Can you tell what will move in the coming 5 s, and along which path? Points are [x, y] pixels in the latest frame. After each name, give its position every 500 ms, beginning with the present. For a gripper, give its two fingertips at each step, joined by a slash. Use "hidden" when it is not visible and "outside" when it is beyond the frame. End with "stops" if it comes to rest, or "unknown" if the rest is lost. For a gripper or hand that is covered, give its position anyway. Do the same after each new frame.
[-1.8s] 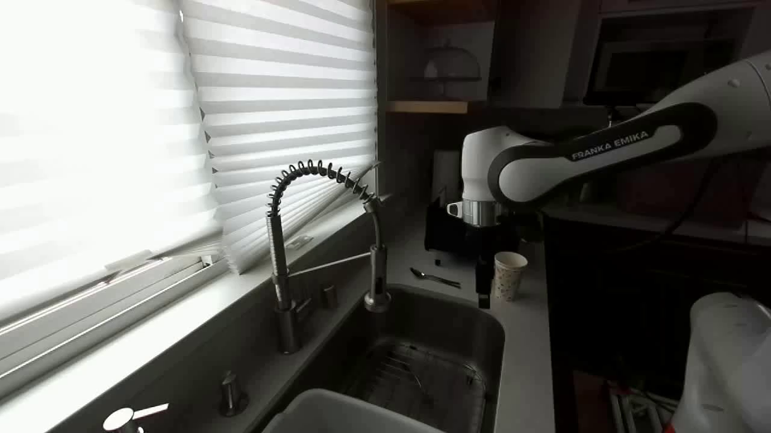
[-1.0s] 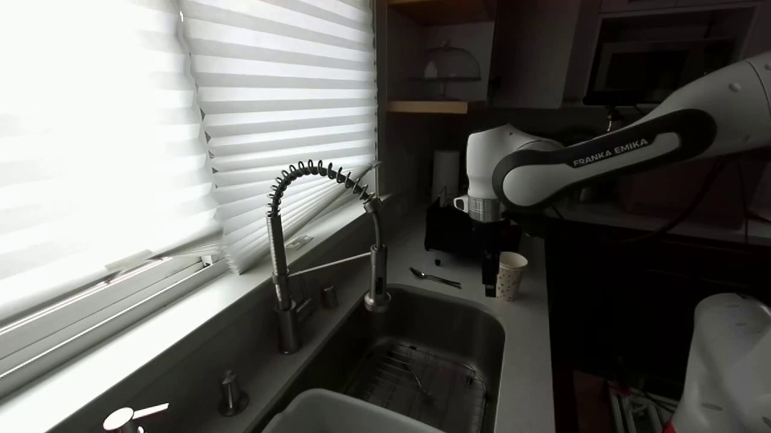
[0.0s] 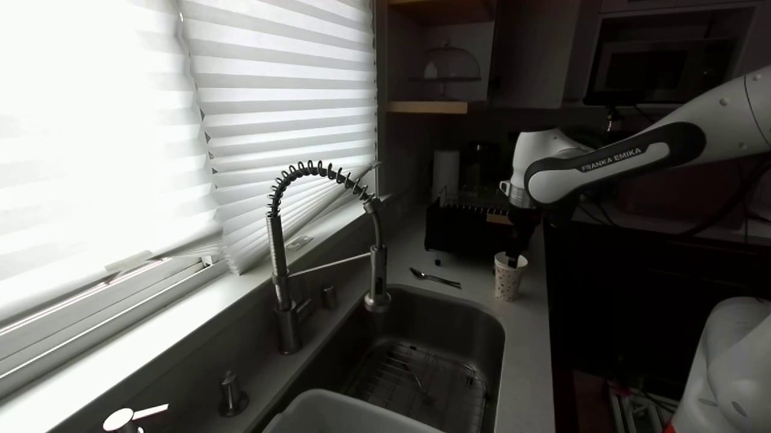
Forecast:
dotted paper cup: [510, 275] [510, 275] [510, 275] [508, 273] [512, 268] [513, 265] [513, 262] [515, 255] [519, 237] [509, 226] [486, 233]
gripper: [522, 250]/[513, 267] [516, 257]/[507, 272] [509, 265]/[505, 271] [505, 264]/[504, 265] [507, 256]/[507, 257] [508, 265]/[507, 266] [506, 255]/[505, 256] [507, 247]/[506, 247] [510, 230]/[510, 231] [505, 209]/[504, 209] [479, 221]/[478, 221]

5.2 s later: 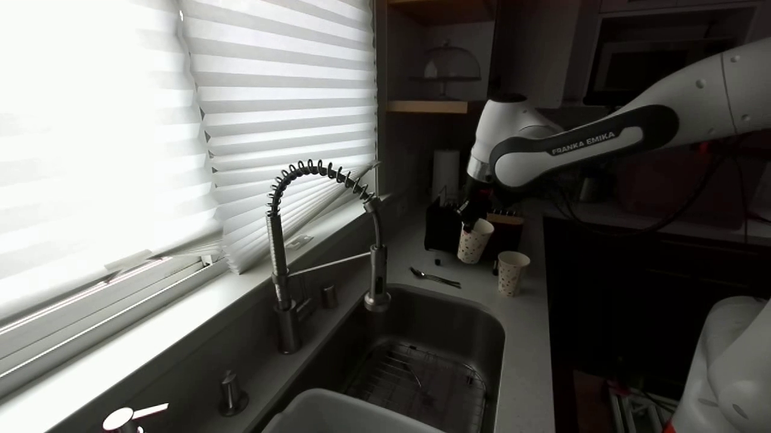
dotted paper cup: [475, 241] [466, 262] [469, 274] stops
dotted paper cup: [512, 274] [512, 274] [512, 274] [512, 274] [512, 274] [512, 274] [512, 273] [512, 270] [512, 266] [504, 245] [495, 220]
gripper: [468, 230]/[468, 231] [458, 254]/[457, 255] [462, 262]/[460, 264] [477, 247]/[462, 256] [509, 238]/[489, 251] [521, 251]/[505, 265] [514, 259]/[503, 270] [509, 266]/[506, 269] [508, 261]/[508, 262] [512, 241]/[512, 242] [494, 213]/[494, 214]

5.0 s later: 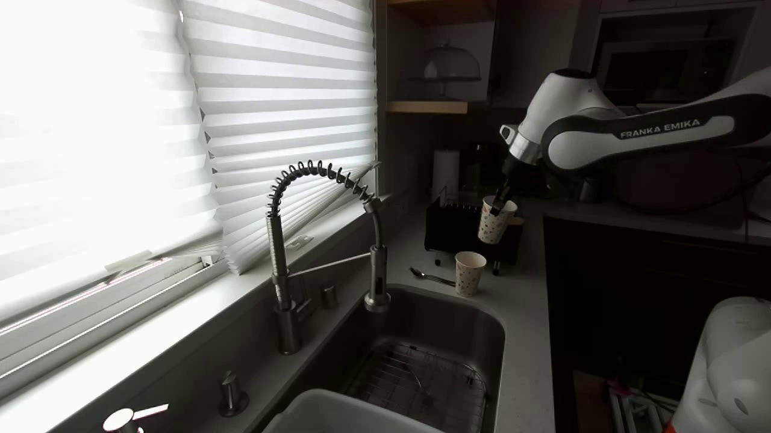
dotted paper cup: [495, 220] [481, 230] [476, 247] [471, 265] [469, 271] stops
gripper: [494, 213]/[494, 214] [478, 225]/[477, 226] [474, 236]/[474, 236] [478, 235]/[474, 242] [475, 223]/[465, 239] [467, 221]/[455, 238] [444, 222]/[432, 237] [394, 228]/[383, 236] [357, 243]/[349, 251] [336, 251]/[330, 259] [333, 249]/[326, 258]

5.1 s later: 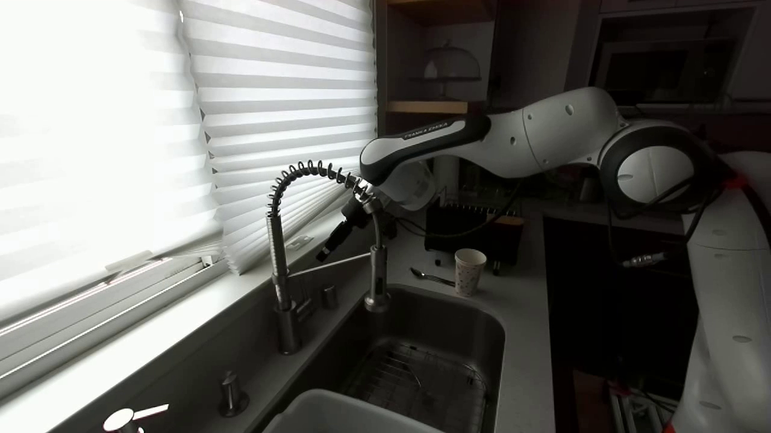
gripper: [328, 251]/[320, 260] [318, 263]/[310, 272] [313, 269]/[306, 278] [312, 271]/[303, 281] [310, 274]/[303, 282] [307, 276]/[302, 284] [307, 278]/[303, 284] [306, 279]/[303, 284] [322, 275]/[314, 283] [355, 263]/[344, 271] [383, 254]/[371, 263]

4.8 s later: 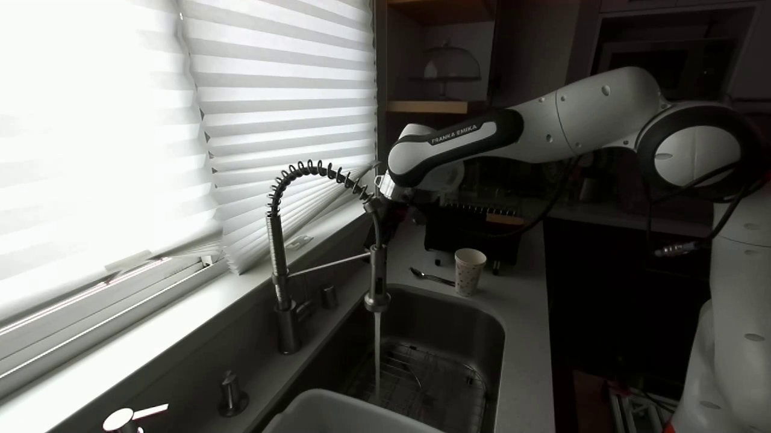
dotted paper cup: [469, 274] [469, 274] [469, 274] [469, 274] [469, 274] [469, 274] [469, 274] [469, 274] [469, 274] [462, 272] [435, 269]
dotted paper cup: [469, 271] [469, 271] [469, 271] [469, 271] [469, 271] [469, 271] [469, 271] [469, 271] [469, 271] [462, 268] [435, 266]
gripper: [380, 254]/[368, 263] [384, 254]/[372, 263] [441, 236]/[429, 244] [475, 228]/[462, 237] [493, 235]/[477, 242] [499, 243]/[480, 249] [501, 247]/[481, 253] [497, 248]/[476, 254] [488, 253]/[475, 257] [474, 255]/[473, 256] [448, 247]/[447, 248]

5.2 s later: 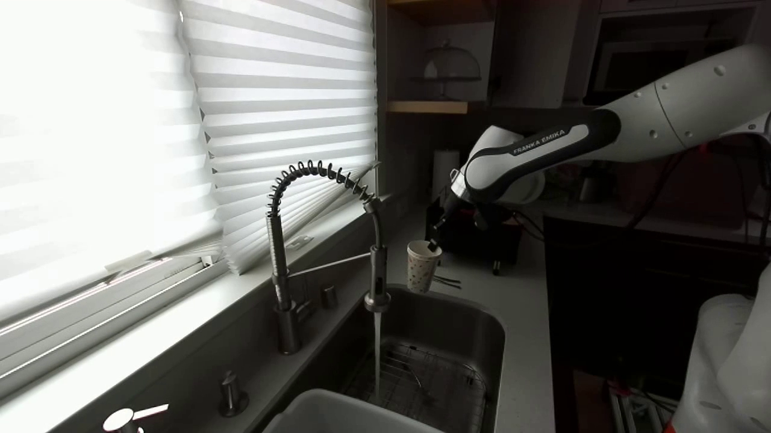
dotted paper cup: [422, 268] [406, 301] [402, 313] [400, 323] [399, 331] [395, 334] [390, 336] [388, 339] [395, 329] [403, 318] [408, 310]
dotted paper cup: [422, 265] [406, 297] [402, 309] [400, 320] [399, 327] [395, 330] [390, 332] [388, 335] [395, 325] [403, 315] [408, 307]
gripper: [431, 250]/[431, 251] [411, 279]/[410, 280] [407, 284]/[406, 285] [405, 298]/[404, 299] [402, 303]/[401, 304] [399, 306]/[398, 307] [393, 306]/[392, 307] [392, 310]/[391, 311] [392, 310]/[391, 311] [400, 303]/[400, 304] [417, 279]/[416, 279]

